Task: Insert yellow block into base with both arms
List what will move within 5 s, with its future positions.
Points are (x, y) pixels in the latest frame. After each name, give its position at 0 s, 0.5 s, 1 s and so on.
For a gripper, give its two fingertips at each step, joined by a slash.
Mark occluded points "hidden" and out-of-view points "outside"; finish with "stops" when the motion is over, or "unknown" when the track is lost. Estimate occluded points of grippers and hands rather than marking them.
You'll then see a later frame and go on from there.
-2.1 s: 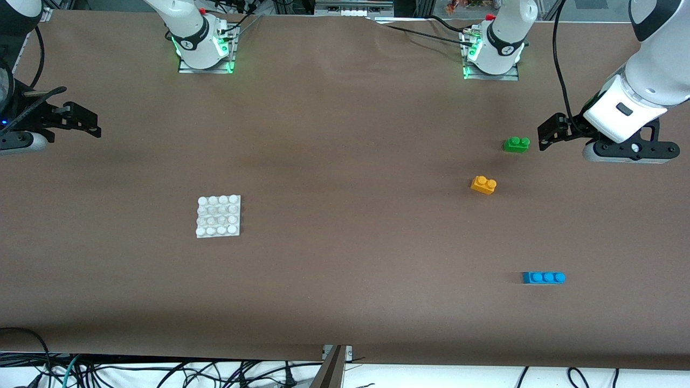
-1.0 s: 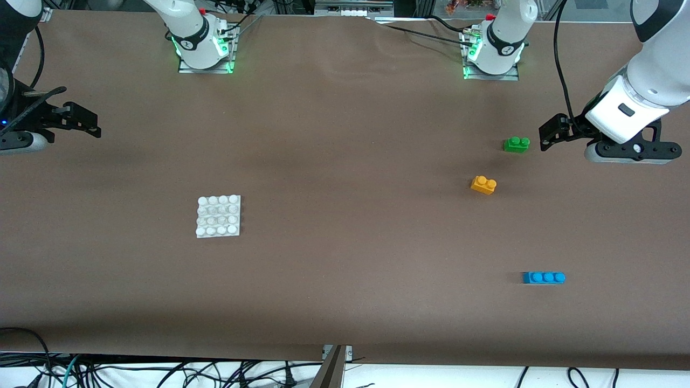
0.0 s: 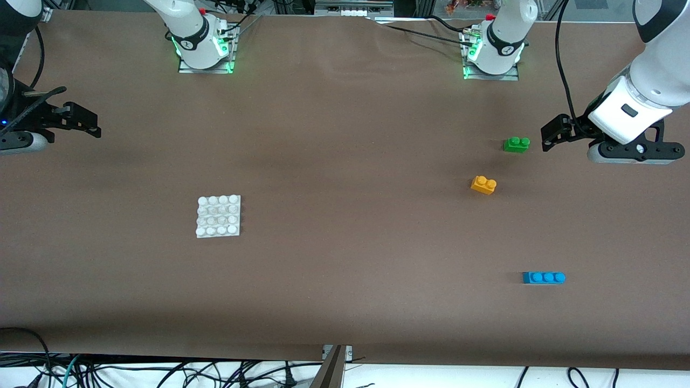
robot's right gripper: (55, 138)/(98, 134) (55, 138)/(98, 134) (55, 138)/(98, 134) (56, 138)/(98, 134) (56, 139)/(98, 134) (56, 139)/(98, 134) (58, 140)/(100, 135) (97, 175)/(133, 169) (124, 200)/(157, 196) (147, 211)/(177, 207) (174, 215)/(202, 214)

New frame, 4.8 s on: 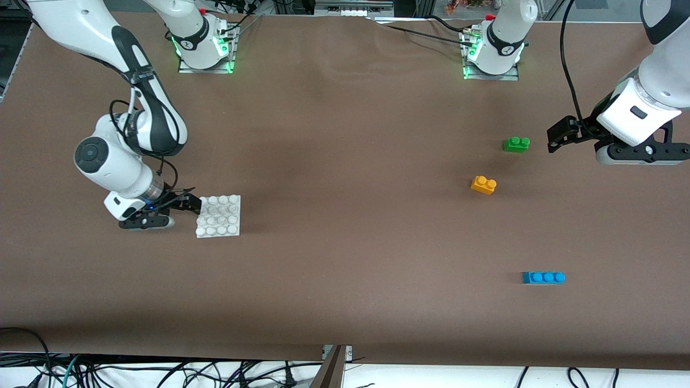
white studded base: (219, 216) (219, 216) (219, 216) (218, 216) (222, 216) (239, 216) (261, 217) (285, 217) (311, 217) (333, 213) (353, 207)
robot's right gripper: (167, 213)/(196, 212) (182, 217)/(208, 217) (188, 218)/(214, 219) (192, 219)/(215, 220) (199, 219)/(220, 219) (214, 217)/(236, 218) (241, 219)/(263, 220) (262, 218)/(283, 221) (289, 216)/(310, 221) (313, 211)/(334, 214) (332, 207)/(354, 209)

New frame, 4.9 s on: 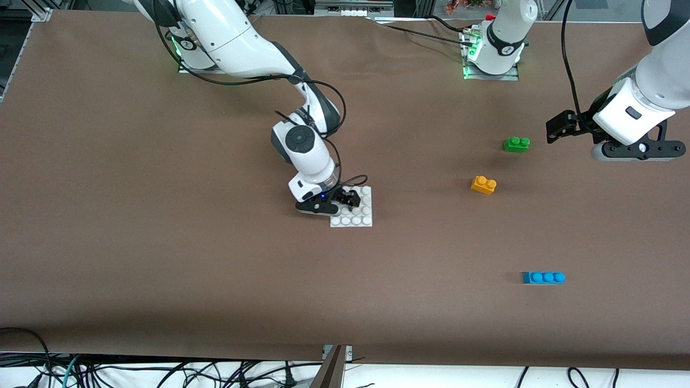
white studded base: (351, 207) (366, 204) stops
robot's left gripper: (549, 138)/(591, 138) (557, 137)/(598, 135) (558, 137)/(599, 135) (556, 137)/(598, 135) (540, 144)/(580, 145) (526, 154)/(563, 161) (502, 167)/(531, 183) (492, 175)/(519, 189) (479, 176)/(505, 188) (475, 178)/(501, 190) (469, 177)/(494, 189)
robot's right gripper: (329, 207)/(351, 209) (345, 204)/(366, 206) (346, 205)/(370, 208) (311, 211)/(340, 217) (210, 186)/(244, 192) (100, 142)/(137, 142) (68, 118)/(109, 117) (69, 132)/(109, 131) (63, 130)/(105, 130) stops

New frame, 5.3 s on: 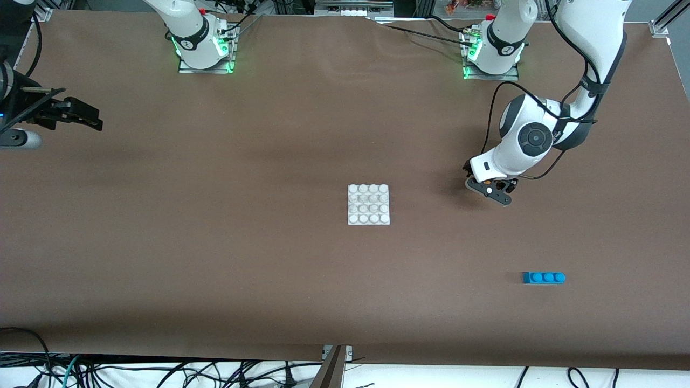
robot's left gripper: (467, 176)/(493, 188) (469, 176)/(494, 188) (472, 178)/(490, 187) (477, 180)/(496, 189) (437, 179)/(458, 186) (370, 183)/(391, 187) (361, 188)/(381, 190) (361, 191)/(381, 193) stops

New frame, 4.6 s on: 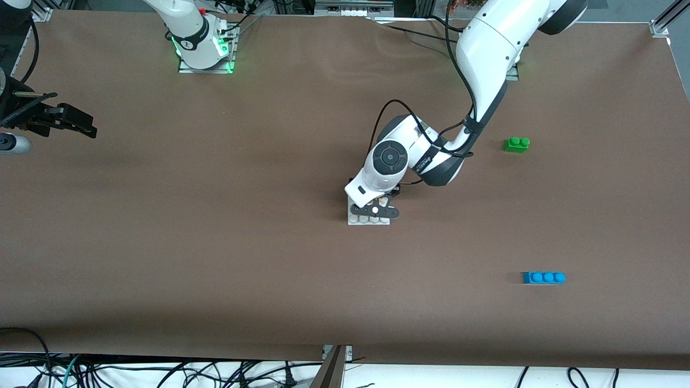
robot's left gripper: (359, 193)/(378, 195) (359, 194)/(378, 195) (357, 193)/(381, 195) (364, 198)/(394, 198) (416, 185)/(450, 184) (482, 179)/(521, 180) (550, 159)/(594, 161) (603, 134)/(647, 136) (600, 127)/(644, 129) (602, 122)/(646, 125) (602, 120)/(646, 123)

